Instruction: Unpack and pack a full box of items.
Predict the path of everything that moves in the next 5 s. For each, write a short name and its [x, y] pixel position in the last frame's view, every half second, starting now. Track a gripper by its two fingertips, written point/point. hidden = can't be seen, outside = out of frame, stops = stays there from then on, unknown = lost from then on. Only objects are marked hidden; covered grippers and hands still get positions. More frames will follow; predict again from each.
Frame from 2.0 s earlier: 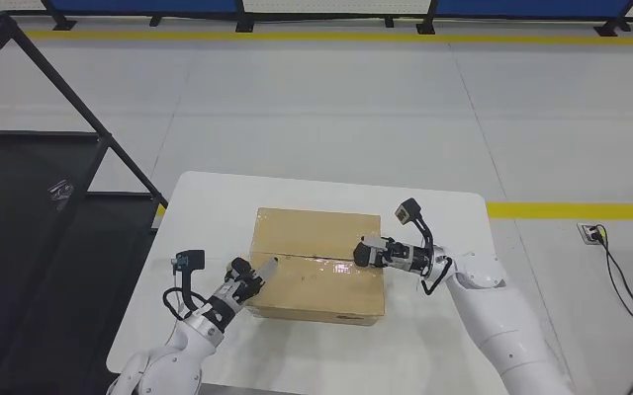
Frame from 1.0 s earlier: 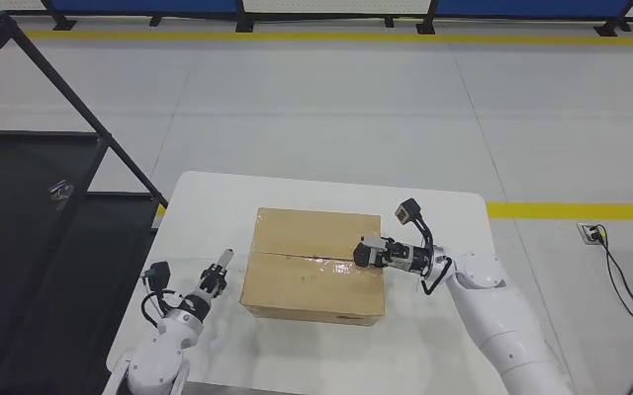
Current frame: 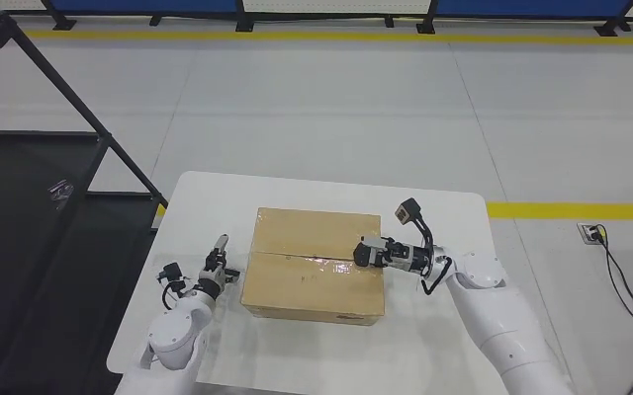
clear tape strip: [216, 260] [203, 258] [166, 243] [163, 233] [185, 233] [215, 233] [213, 229] [215, 222] [223, 221] [229, 223] [234, 225]
robot's left gripper: [231, 273]/[224, 235] [229, 263]/[214, 228] [214, 253]/[198, 223] [209, 243]/[194, 215] [210, 234]/[205, 210] [224, 226]/[225, 202] [212, 227]/[210, 200] [218, 218]/[224, 196] [244, 216]/[264, 199] [250, 215]/[270, 199] [244, 219]/[212, 197]
robot's right gripper: [364, 238]/[356, 254] [364, 238]/[356, 254] [364, 238]/[356, 254] [364, 238]/[356, 254] [364, 238]/[356, 254] [361, 244]/[354, 259] [360, 243]/[354, 258] [360, 243]/[354, 258] [360, 245]/[354, 259] [361, 246]/[355, 260] [350, 254]/[349, 259]

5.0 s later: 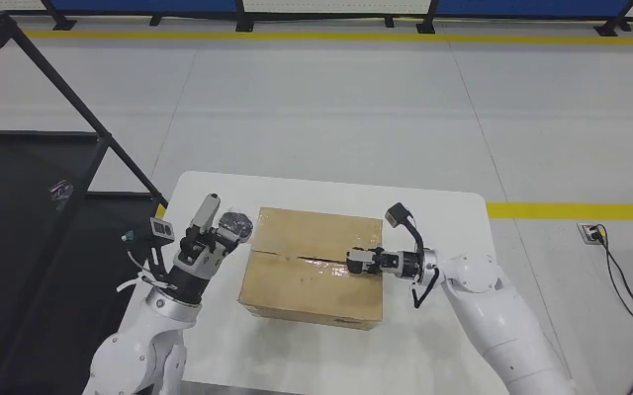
clear tape strip: [234, 225] [240, 223] [245, 221] [251, 220] [257, 222] [261, 225] [270, 230] [285, 238] [285, 242] stops
robot's left gripper: [244, 219]/[212, 197] [241, 213]/[204, 187] [252, 212]/[216, 184] [260, 215]/[228, 186] [265, 216]/[234, 187] [263, 215]/[232, 187] [249, 216]/[222, 188] [236, 228]/[220, 202] [222, 242]/[212, 215] [209, 259]/[206, 230] [229, 247]/[238, 230]
robot's right gripper: [350, 254]/[349, 259] [334, 253]/[346, 251] [325, 274]/[333, 254] [317, 287]/[329, 251] [298, 267]/[310, 249] [305, 254]/[305, 254] [320, 257]/[320, 257] [329, 258]/[329, 257] [319, 259]/[319, 258] stops

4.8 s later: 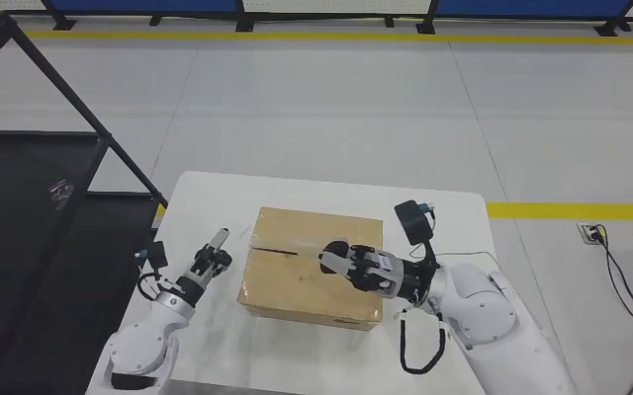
clear tape strip: [284, 244] [287, 244] [293, 243] [305, 240] [311, 237] [310, 238] [309, 233] [313, 218] [314, 210] [315, 212] [315, 218]
robot's left gripper: [222, 255]/[225, 230] [239, 238]/[244, 233] [242, 234]/[242, 234] [233, 239]/[233, 238] [236, 242]/[236, 242] [234, 243]/[234, 243] [236, 245]/[236, 245] [232, 244]/[232, 244] [229, 242]/[229, 242] [235, 243]/[235, 243] [237, 250]/[237, 241]
robot's right gripper: [319, 256]/[319, 255] [326, 256]/[326, 255] [330, 253]/[330, 252] [354, 240]/[354, 240] [366, 233]/[366, 233] [365, 237]/[365, 236] [358, 233]/[358, 233] [353, 208]/[353, 208] [358, 199]/[358, 198] [356, 206]/[356, 206] [361, 208]/[361, 208]

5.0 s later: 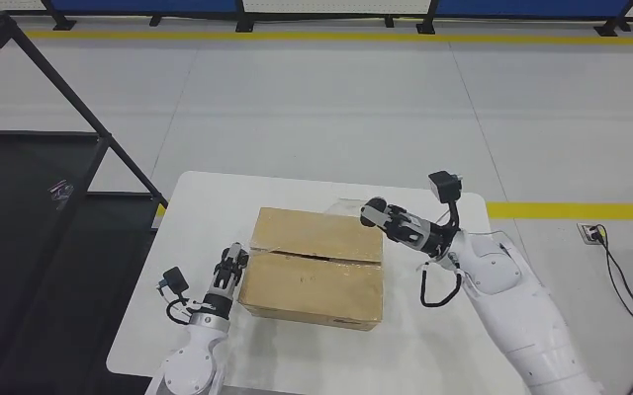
clear tape strip: [315, 218] [315, 223] [311, 227] [311, 229] [312, 229] [314, 230] [315, 231] [317, 234] [319, 236] [321, 239] [323, 243]
robot's left gripper: [237, 250]/[237, 241] [236, 253]/[235, 241] [233, 255]/[232, 242] [226, 253]/[224, 239] [203, 245]/[198, 233] [243, 240]/[253, 219] [248, 240]/[260, 221] [245, 245]/[257, 224] [247, 246]/[259, 226] [248, 245]/[261, 224] [251, 243]/[265, 223]
robot's right gripper: [361, 208]/[361, 208] [366, 210]/[366, 210] [371, 212]/[371, 212] [377, 216]/[377, 216] [377, 218]/[377, 217] [379, 219]/[378, 218] [380, 219]/[380, 219] [382, 222]/[382, 222] [380, 227]/[380, 227] [385, 231]/[385, 231] [394, 236]/[390, 228]

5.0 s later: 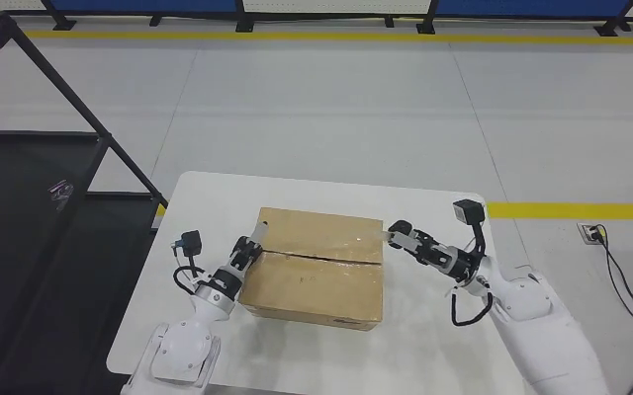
robot's right gripper: [394, 236]/[390, 228] [408, 238]/[403, 227] [421, 230]/[419, 223] [441, 239]/[427, 227] [394, 258]/[425, 230] [385, 278]/[421, 239] [393, 302]/[421, 240] [398, 292]/[427, 234] [396, 284]/[427, 229] [395, 278]/[417, 240] [394, 274]/[411, 240]

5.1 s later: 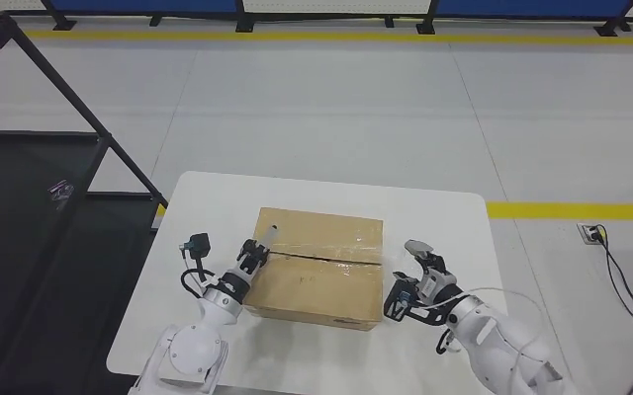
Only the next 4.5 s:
clear tape strip: [327, 251] [327, 248] [325, 252] [321, 257] [319, 263] [322, 268] [326, 270] [327, 271] [328, 274] [332, 289]
robot's left gripper: [256, 246]/[274, 227] [255, 246]/[273, 227] [257, 246]/[274, 227] [254, 244]/[270, 225] [252, 243]/[267, 224] [253, 243]/[266, 224] [252, 243]/[265, 224] [251, 244]/[264, 225] [248, 248]/[258, 233] [256, 246]/[266, 230]
robot's right gripper: [393, 277]/[412, 238] [389, 260]/[399, 238] [380, 262]/[380, 261] [372, 283]/[372, 282] [367, 289]/[367, 288] [362, 312]/[362, 312] [364, 309]/[364, 308] [374, 290]/[374, 289] [367, 296]/[367, 295] [359, 318]/[358, 318]

